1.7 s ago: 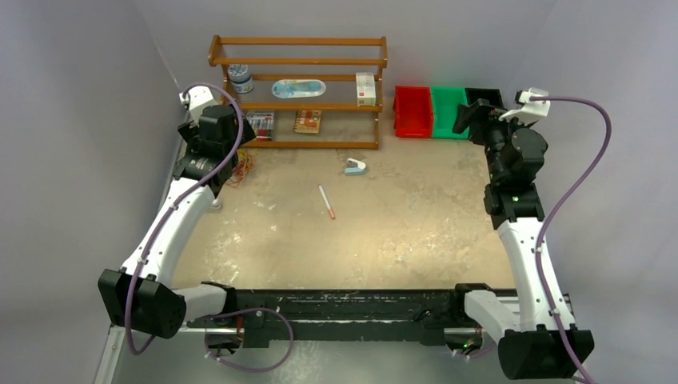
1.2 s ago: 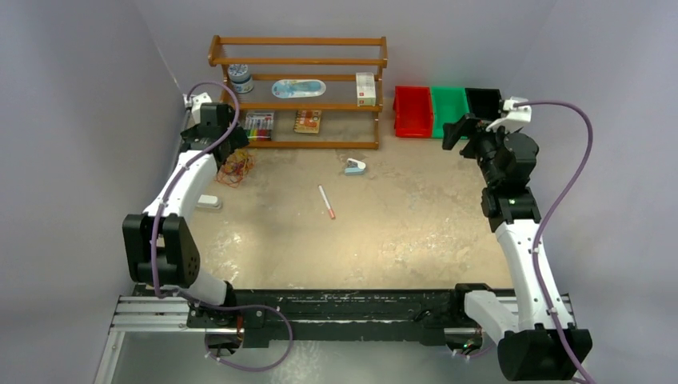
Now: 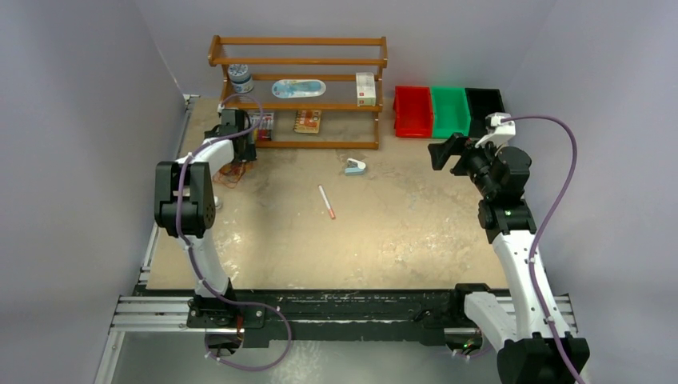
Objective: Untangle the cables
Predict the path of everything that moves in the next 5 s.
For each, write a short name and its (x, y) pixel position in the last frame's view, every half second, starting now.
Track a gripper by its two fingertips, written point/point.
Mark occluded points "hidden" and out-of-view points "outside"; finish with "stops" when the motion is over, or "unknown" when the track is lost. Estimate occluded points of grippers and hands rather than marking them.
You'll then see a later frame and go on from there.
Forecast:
orange cable: (235, 169) (235, 169) (267, 185) (308, 209) (335, 222) (341, 217) (341, 215) stops
orange cable: (235, 170) (235, 170) (267, 186) (308, 209) (335, 223) (340, 218) stops
yellow cable: (243, 162) (241, 166) (273, 181) (314, 202) (343, 215) (352, 212) stops
dark purple cable: (234, 170) (234, 170) (268, 185) (310, 208) (336, 222) (340, 220) stops
robot's left gripper: (218, 162)/(245, 159) (233, 164)/(237, 163) (268, 161)/(269, 161) (312, 191)/(313, 191) (342, 204)/(345, 205) (324, 184)/(338, 186) (312, 198)/(324, 198) (314, 201)/(325, 202) (319, 206)/(320, 206) (324, 183)/(325, 183) (332, 164)/(334, 164)
robot's right gripper: (431, 144)/(460, 145) (430, 145)/(459, 145) (434, 143)/(464, 144) (431, 145)/(460, 146) (430, 142)/(458, 144) (432, 141)/(459, 147) (419, 152)/(445, 153) (414, 158)/(438, 158) (412, 158)/(436, 157) (413, 154)/(438, 149) (381, 157)/(403, 139)

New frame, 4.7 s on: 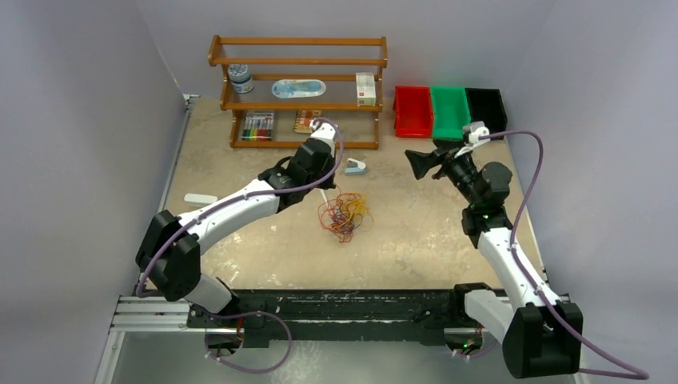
orange cable: (340, 213) (340, 210) (339, 206) (338, 199) (338, 179) (334, 152) (327, 129) (322, 121) stops
yellow cable: (353, 211) (353, 211) (353, 211) (353, 211) (352, 212) (352, 220) (354, 230) stops
robot's left gripper: (332, 174)/(333, 174) (335, 157)/(336, 157) (338, 149)/(339, 150) (339, 129)/(341, 129) (338, 91)/(340, 91) (321, 45)/(322, 45) (303, 8)/(305, 7) outside outside outside outside
robot's right gripper: (406, 150)/(431, 139) (367, 168)/(385, 151) (337, 184)/(350, 168) (330, 176)/(335, 170) (322, 185)/(325, 182) (326, 199)/(329, 195) (331, 207)/(334, 203) (334, 209)/(339, 205) (334, 207)/(341, 202) (331, 192)/(346, 175) (320, 180)/(328, 169)

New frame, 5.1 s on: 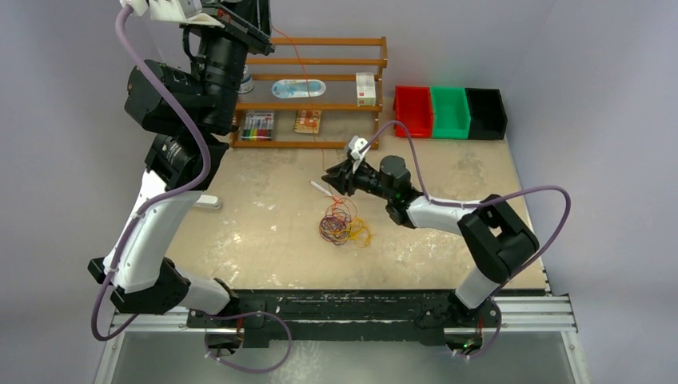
orange cable: (317, 122) (337, 128) (344, 147) (352, 153) (363, 164) (363, 189) (365, 196) (361, 196) (365, 191) (386, 173) (404, 160)
robot's left gripper: outside (276, 34)/(278, 33) (294, 106)/(295, 105) (312, 135)/(314, 135) (342, 143)/(343, 143) (358, 151)/(359, 151) (360, 152)/(361, 152) (360, 151)/(361, 152) (362, 154)/(363, 154) (410, 126)/(411, 126) (388, 153)/(389, 153)
robot's right gripper: (321, 177)/(325, 171) (334, 153)/(334, 153) (340, 145)/(340, 145) (348, 144)/(348, 144) (361, 151)/(361, 151) (369, 172)/(373, 168) (368, 172)/(377, 162) (364, 173)/(376, 162) (376, 171)/(392, 166) (405, 164)/(423, 164) (404, 169)/(423, 169)

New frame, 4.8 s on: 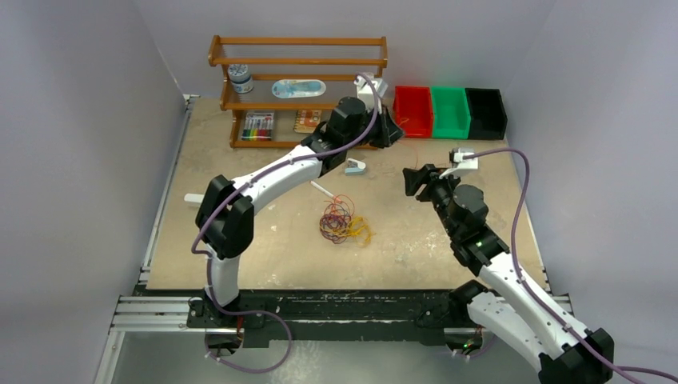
orange cable: (410, 147) (393, 185) (396, 195) (398, 197) (399, 197) (406, 188) (417, 151) (417, 107) stops
robot's left gripper: (403, 133)/(404, 133) (381, 163)/(382, 163) (383, 181)/(384, 181) (387, 179)/(388, 179) (388, 178)/(390, 178) (384, 181)/(388, 181) (346, 156)/(359, 156) (316, 173)/(332, 174) (311, 170)/(327, 171) stops
robot's right gripper: (405, 168)/(423, 168) (401, 172)/(420, 173) (399, 178)/(417, 180) (385, 185)/(401, 186) (387, 192)/(397, 192) (392, 186)/(392, 186) (412, 146)/(412, 146) (420, 101)/(420, 101) (415, 93)/(415, 93) (420, 97)/(420, 97) (423, 104)/(423, 104)

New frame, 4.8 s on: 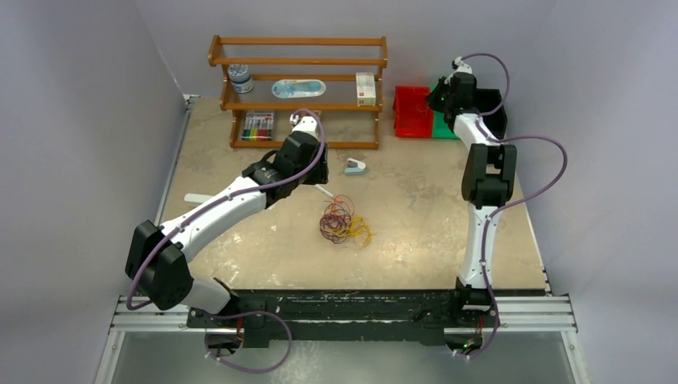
orange cable: (416, 108) (416, 110) (415, 112) (415, 112) (415, 112) (415, 121) (414, 137) (403, 161) (395, 176) stops
red bin: (413, 111) (414, 111) (414, 111) (414, 111) (414, 111) (414, 120) (413, 136) (403, 158) (395, 173) stops
green bin: (450, 112) (451, 112) (451, 112) (451, 112) (451, 112) (451, 118) (450, 130) (441, 158) (435, 174) stops
black bin: (486, 114) (487, 114) (487, 114) (487, 114) (487, 114) (488, 117) (486, 125) (480, 157) (476, 175) stops
robot's left gripper: (310, 170)/(326, 171) (311, 170)/(327, 171) (312, 171)/(327, 172) (312, 171)/(328, 173) (312, 171)/(328, 173) (313, 172)/(328, 173) (312, 172)/(328, 173) (312, 173)/(327, 175) (312, 173)/(327, 175) (314, 178)/(329, 180) (318, 201)/(332, 202)
robot's right gripper: (426, 99)/(426, 99) (420, 108)/(420, 108) (414, 107)/(423, 108) (417, 92)/(434, 92) (422, 110)/(440, 111) (423, 128)/(438, 129) (425, 145)/(441, 146) (409, 171)/(425, 173) (401, 186)/(418, 192) (402, 151)/(421, 157) (363, 175)/(377, 171)

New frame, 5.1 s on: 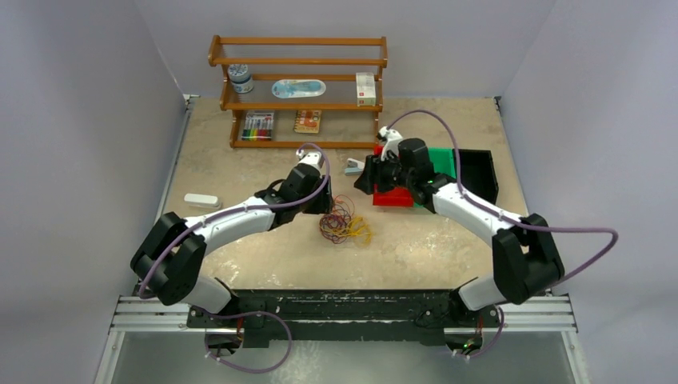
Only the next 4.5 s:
orange cable: (338, 215) (338, 219) (339, 218) (343, 207) (349, 191) (371, 167) (395, 145) (400, 140) (403, 153) (396, 159)
robot's left gripper: (319, 202)/(333, 203) (324, 204)/(337, 205) (325, 210)/(336, 210) (330, 208)/(339, 209) stops
robot's right gripper: (355, 184)/(368, 180) (347, 202)/(356, 199) (350, 201)/(350, 201) (350, 177)/(350, 177) (366, 137)/(366, 137) (391, 107)/(391, 107) (418, 89)/(418, 89) (426, 90)/(426, 90) (412, 106)/(412, 106) (412, 112)/(412, 112)

